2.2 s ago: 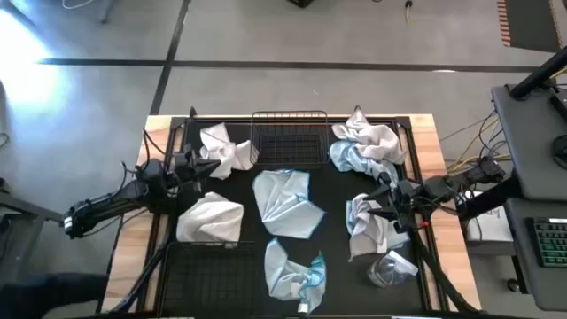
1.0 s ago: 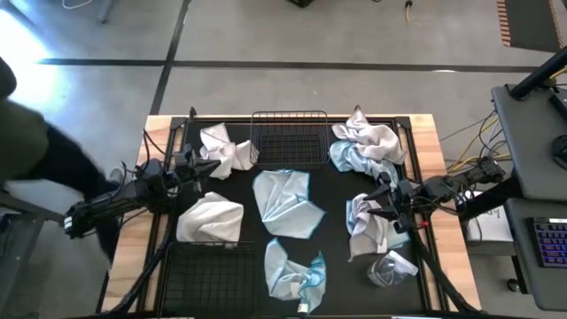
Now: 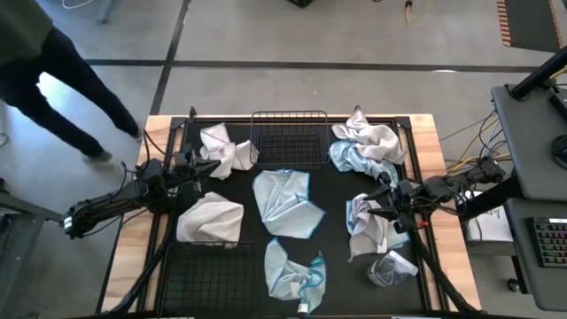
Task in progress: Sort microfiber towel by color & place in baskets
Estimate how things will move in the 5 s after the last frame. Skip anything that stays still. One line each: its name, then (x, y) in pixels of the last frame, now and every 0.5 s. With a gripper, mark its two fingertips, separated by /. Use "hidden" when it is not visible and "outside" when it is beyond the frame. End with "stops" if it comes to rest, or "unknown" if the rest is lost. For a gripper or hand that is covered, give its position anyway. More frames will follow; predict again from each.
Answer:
left gripper: (221, 161)/(219, 164) (221, 161)/(219, 164) (221, 161)/(219, 164) (221, 161)/(219, 164) (220, 160)/(218, 163) (219, 158)/(218, 161) (217, 155)/(216, 158) (217, 154)/(216, 158) (216, 152)/(215, 156) stops
right gripper: (363, 198)/(368, 212) (363, 198)/(368, 210) (364, 196)/(368, 207) (364, 196)/(369, 206) (365, 189)/(368, 198) (365, 180)/(368, 187) stops

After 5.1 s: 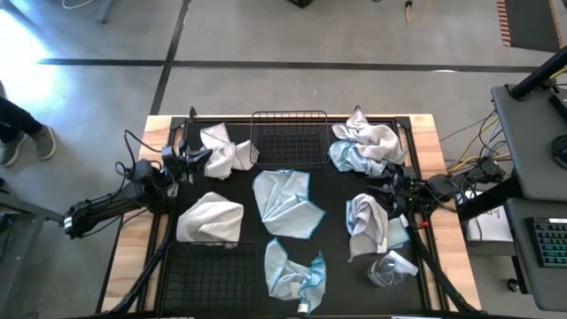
left gripper: (213, 149)/(212, 152) (199, 144)/(198, 147) (190, 137)/(190, 141) (190, 128)/(190, 132) (191, 121)/(189, 127) (192, 121)/(189, 137) (194, 121)/(188, 147) (193, 120)/(182, 156) (191, 120)/(180, 159) stops
right gripper: (365, 180)/(368, 187) (376, 166)/(378, 173) (385, 155)/(386, 163) (391, 149)/(391, 158) (397, 144)/(396, 156) (397, 146)/(401, 167) (398, 148)/(407, 177) (400, 149)/(404, 168) (386, 145)/(389, 160) (367, 140)/(372, 152) (362, 140)/(369, 152)

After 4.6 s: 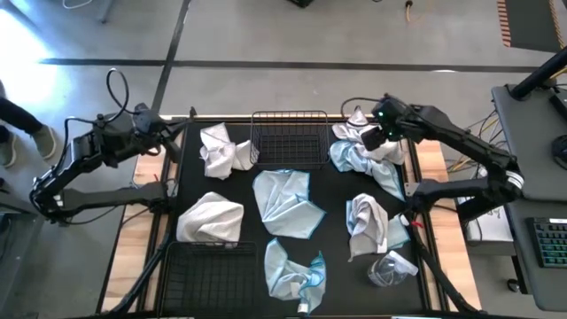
white microfiber towel: (370, 138) (370, 138) (370, 138) (370, 138) (370, 138) (370, 138) (369, 139) (369, 139) (367, 139) (359, 134) (340, 123)
right gripper: (363, 139)/(369, 151) (361, 141)/(369, 152) (359, 142)/(369, 154) (357, 144)/(369, 155) (358, 147)/(369, 159) (360, 156)/(370, 167) (360, 160)/(369, 172) (360, 159)/(367, 171) (360, 153)/(365, 160) (354, 139)/(358, 144) (338, 114)/(342, 120)

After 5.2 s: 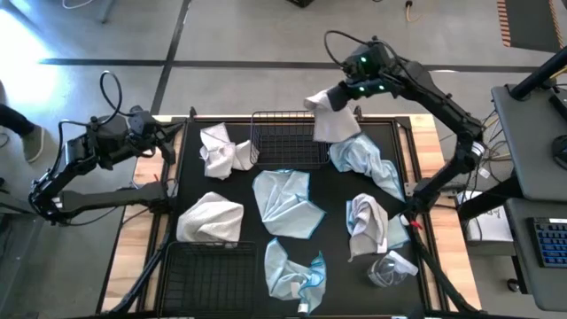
white microfiber towel: (332, 118) (303, 113) (276, 121) (292, 133) (296, 133) (298, 140) (298, 149) stops
right gripper: (331, 104)/(336, 110) (300, 99)/(305, 106) (282, 93)/(287, 97) (291, 113)/(298, 121) (295, 116)/(307, 130) (295, 117)/(308, 131) (298, 119)/(311, 133) (307, 125)/(321, 136) (312, 126)/(326, 138) (321, 133)/(335, 144) (330, 139)/(343, 150)

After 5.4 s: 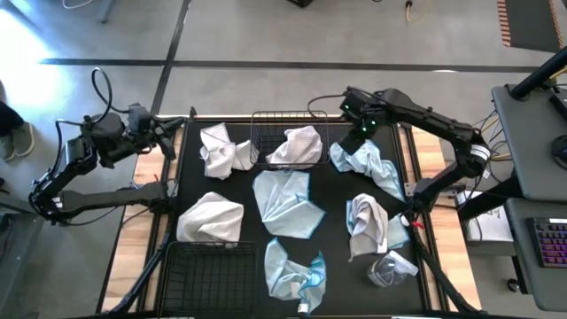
light blue microfiber towel: (367, 163) (367, 163) (367, 163) (367, 163) (367, 163) (367, 163) (367, 163) (366, 163) (366, 164) (363, 162) (353, 150)
left gripper: (184, 118)/(173, 160) (184, 117)/(172, 160) (181, 116)/(170, 159) (176, 113)/(166, 159) (171, 110)/(162, 158) stops
right gripper: (338, 144)/(350, 155) (344, 151)/(355, 163) (349, 157)/(359, 169) (350, 161)/(360, 173) (351, 165)/(361, 177) (350, 167)/(360, 180) (351, 169)/(362, 182) (352, 169)/(361, 181) (352, 169)/(360, 179) (351, 165)/(357, 174) (344, 149)/(350, 156)

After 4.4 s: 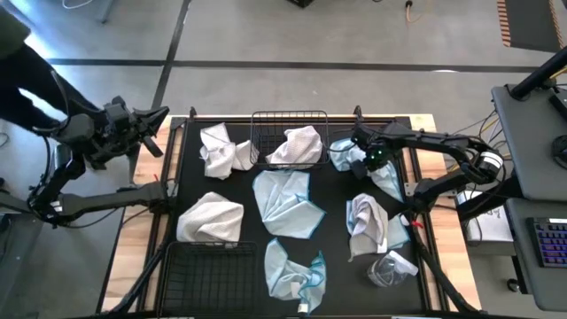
light blue microfiber towel: (365, 164) (355, 153) (345, 141) (332, 131) (309, 142) (293, 162) (280, 183) (264, 209) (247, 237) (230, 269) (229, 267)
right gripper: (353, 168)/(359, 178) (346, 152)/(351, 160) (339, 135)/(343, 142) (330, 131)/(334, 138) (310, 130)/(314, 135) (296, 147)/(300, 151) (285, 168)/(288, 172) (268, 194)/(270, 198) (250, 222)/(252, 225) (229, 255)/(231, 259) (224, 259)/(226, 263)

